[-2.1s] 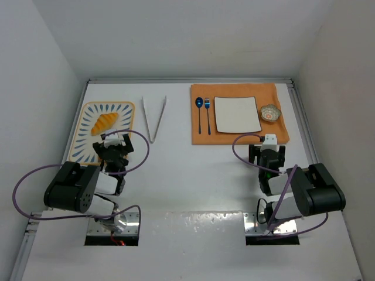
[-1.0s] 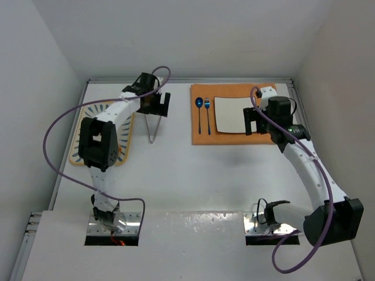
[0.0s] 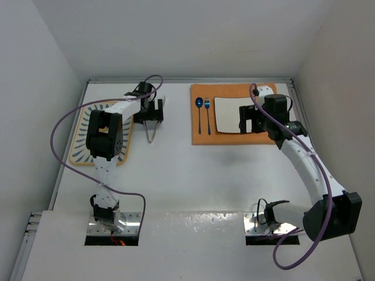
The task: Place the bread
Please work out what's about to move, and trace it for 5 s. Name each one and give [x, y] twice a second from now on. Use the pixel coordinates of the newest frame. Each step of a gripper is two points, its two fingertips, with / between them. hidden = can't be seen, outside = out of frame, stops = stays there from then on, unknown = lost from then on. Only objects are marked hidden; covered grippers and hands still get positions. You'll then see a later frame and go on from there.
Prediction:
metal tongs: [154, 118] [151, 118] [124, 104] [96, 100] [90, 117] [92, 119] [93, 125] [111, 112] [165, 83] [218, 110] [219, 108]
croissant: hidden hidden hidden [104, 123] [104, 124] [105, 124] [106, 124] [126, 114] [183, 82] [232, 108] [230, 107]
robot's left gripper: [143, 122]/[160, 121] [147, 120]/[155, 121] [137, 91]/[146, 93] [86, 103]/[95, 107] [85, 118]/[94, 123] [86, 119]/[96, 124] [89, 128]/[93, 130] [85, 119]/[89, 121] [152, 85]/[155, 88] [215, 108]/[218, 111] [215, 105]/[221, 111]
robot's right gripper: [241, 125]/[261, 122] [240, 124]/[261, 120] [238, 125]/[259, 122] [227, 128]/[246, 124] [222, 132]/[241, 126] [221, 130]/[239, 123] [219, 128]/[237, 122] [219, 129]/[237, 122] [245, 129]/[265, 131] [256, 145]/[277, 148] [256, 146]/[278, 147]

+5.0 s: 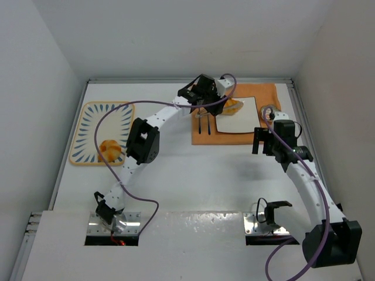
metal tongs: [219, 108] [214, 94] [125, 105] [93, 141] [92, 149] [92, 152] [95, 159] [90, 146] [151, 106] [215, 109] [224, 118]
round bread roll: [109, 151] [109, 151] [109, 151] [109, 151] [109, 151] [109, 151] [109, 150] [106, 135] [172, 96] [237, 106] [243, 115]
robot's left gripper: [215, 104]/[221, 111] [209, 89]/[215, 95] [107, 93]/[116, 98] [87, 147]/[96, 150] [88, 157]/[98, 161] [85, 155]/[96, 159] [90, 162]/[96, 164] [87, 144]/[91, 145] [157, 93]/[160, 96] [224, 119]/[226, 122] [222, 119]/[225, 124]
robot's right gripper: [256, 146]/[277, 147] [249, 148]/[270, 148] [227, 146]/[245, 142] [211, 154]/[228, 146] [215, 158]/[232, 149] [215, 158]/[232, 149] [216, 160]/[233, 151] [220, 156]/[237, 149] [252, 143]/[272, 147] [262, 152]/[283, 158] [263, 154]/[284, 159]

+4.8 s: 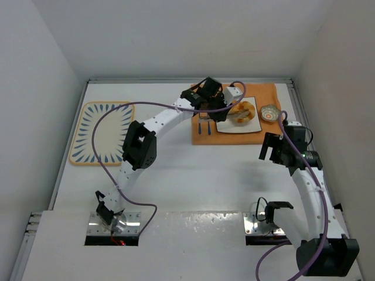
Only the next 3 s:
metal tongs: [225, 117] [224, 120] [193, 95] [165, 92] [157, 117] [159, 124] [159, 125]
robot's left gripper: [223, 116]/[225, 119] [221, 119]/[226, 126] [221, 100]/[227, 108] [144, 99]/[154, 100] [149, 125]/[161, 127] [147, 119]/[164, 124] [132, 137]/[148, 145]
robot's right gripper: [263, 154]/[284, 159] [262, 154]/[283, 159] [259, 154]/[280, 159] [257, 154]/[277, 159] [257, 165]/[277, 173] [256, 168]/[276, 176] [258, 171]/[278, 181]

